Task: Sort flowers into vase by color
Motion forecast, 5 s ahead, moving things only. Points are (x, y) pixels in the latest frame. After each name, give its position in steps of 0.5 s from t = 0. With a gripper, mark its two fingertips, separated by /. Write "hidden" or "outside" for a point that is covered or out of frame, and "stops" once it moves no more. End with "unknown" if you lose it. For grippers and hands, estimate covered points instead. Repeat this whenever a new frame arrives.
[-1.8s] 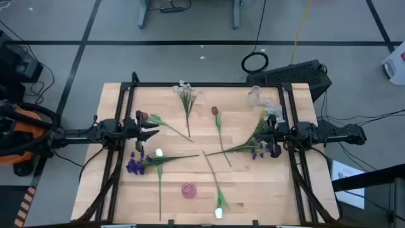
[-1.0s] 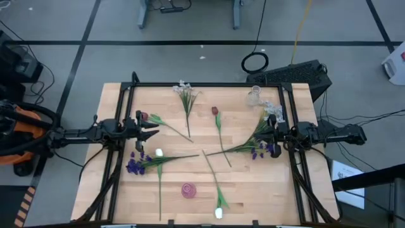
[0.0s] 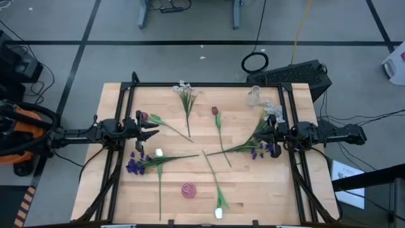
white flower bunch: (264, 123) (264, 123) (264, 123) (264, 123) (264, 123) (264, 123) (264, 122) (264, 121) (266, 112) (274, 94) (278, 77)
robot's right gripper: (253, 135)/(253, 135) (253, 132)/(253, 132) (249, 106)/(249, 106) (255, 96)/(255, 96) (265, 115)/(269, 116) (257, 124)/(267, 128) (255, 121)/(266, 128) (259, 126)/(267, 129) (264, 120)/(265, 120) (269, 103)/(269, 103) (272, 81)/(273, 81)

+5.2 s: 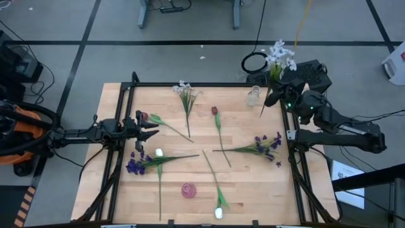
white flower bunch: (277, 71) (271, 61) (267, 54) (264, 55) (263, 64) (260, 73) (263, 75) (264, 72) stops
robot's right gripper: (270, 78)/(270, 78) (266, 65)/(266, 65) (263, 59)/(263, 59) (261, 59)/(261, 59) (258, 71)/(258, 71) (254, 81)/(257, 79) (262, 90)/(266, 87) (274, 106)/(277, 105) (267, 114)/(267, 114) (247, 128)/(247, 128) (250, 139)/(250, 139)

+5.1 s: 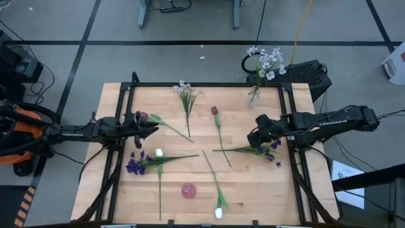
dark red tulip: (161, 124) (161, 124) (161, 124) (161, 124) (161, 125) (161, 126) (159, 128) (159, 129) (164, 121) (170, 111) (171, 98)
robot's left gripper: (159, 124)/(159, 128) (173, 118)/(176, 120) (163, 122)/(168, 120) (161, 119)/(165, 117) (165, 123)/(169, 120) (169, 128)/(173, 126) (159, 127)/(163, 126) (159, 130)/(164, 129) (163, 134)/(165, 133) (172, 119)/(172, 119) (174, 108)/(174, 108)
robot's right gripper: (252, 140)/(252, 140) (257, 142)/(257, 142) (258, 142)/(258, 142) (258, 142)/(258, 142) (258, 143)/(258, 143) (258, 143)/(258, 143) (255, 142)/(255, 142) (254, 142)/(254, 142) (252, 141)/(252, 141) (247, 143)/(247, 143) (235, 145)/(235, 145)

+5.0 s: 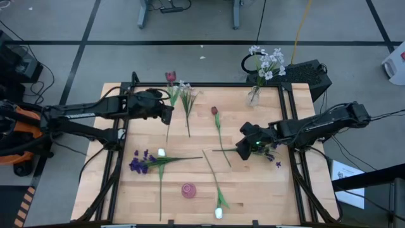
dark red tulip: (171, 98) (175, 106) (166, 120) (161, 142) (170, 159) (173, 160) (178, 166) (179, 167) (180, 168) (180, 170) (181, 172)
robot's left gripper: (174, 108)/(174, 108) (177, 119)/(177, 119) (168, 131)/(168, 131) (168, 158)/(168, 158) (176, 175)/(176, 175) (179, 177)/(178, 178) (183, 180)/(182, 182) (184, 180)/(182, 181) (185, 176)/(180, 184) (176, 170)/(172, 178) (164, 148)/(163, 156)
robot's right gripper: (235, 145)/(235, 145) (232, 149)/(232, 149) (244, 159)/(244, 159) (246, 172)/(246, 172) (240, 176)/(240, 176) (240, 176)/(240, 176) (239, 176)/(239, 176) (239, 176)/(239, 176) (241, 175)/(241, 175) (241, 174)/(241, 174) (233, 160)/(233, 160)

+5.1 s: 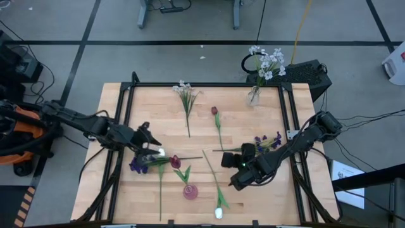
purple iris bunch: (258, 148) (258, 148) (258, 148) (258, 148) (256, 150) (242, 136) (236, 135) (234, 136) (234, 137) (228, 130) (221, 128)
robot's left gripper: (162, 144)/(160, 152) (155, 138)/(153, 146) (155, 142)/(152, 150) (155, 142)/(152, 150) (154, 142)/(152, 150) (154, 142)/(152, 150) (155, 139)/(153, 147) (155, 139)/(153, 146) (155, 139)/(154, 146) (155, 136)/(155, 143) (155, 134)/(155, 141)
robot's right gripper: (231, 157)/(231, 157) (236, 148)/(236, 148) (233, 151)/(239, 154) (230, 146)/(237, 150) (232, 150)/(239, 154) (236, 153)/(237, 153) (238, 156)/(239, 156) (236, 151)/(241, 150) (237, 153)/(241, 152) (235, 144)/(235, 144) (225, 147)/(225, 147)

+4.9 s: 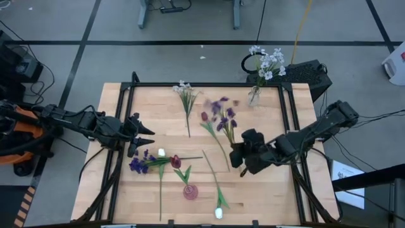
purple iris bunch: (227, 125) (201, 139) (196, 160) (191, 162) (186, 164) (180, 167) (180, 170) (181, 172) (180, 175) stops
robot's left gripper: (155, 134)/(155, 141) (156, 134)/(155, 141) (156, 134)/(155, 141) (156, 134)/(155, 142) (156, 134)/(155, 142) (156, 134)/(155, 142) (156, 134)/(155, 142) (156, 134)/(155, 142) (158, 134)/(157, 142) (160, 132)/(162, 138) (164, 119)/(168, 124)
robot's right gripper: (232, 145)/(232, 145) (203, 163)/(203, 163) (192, 176)/(192, 176) (185, 176)/(185, 176) (184, 176)/(184, 176) (184, 179)/(184, 179) (184, 183)/(184, 181) (190, 192)/(191, 187) (217, 177)/(218, 174) (222, 149)/(223, 148) (247, 144)/(248, 144)

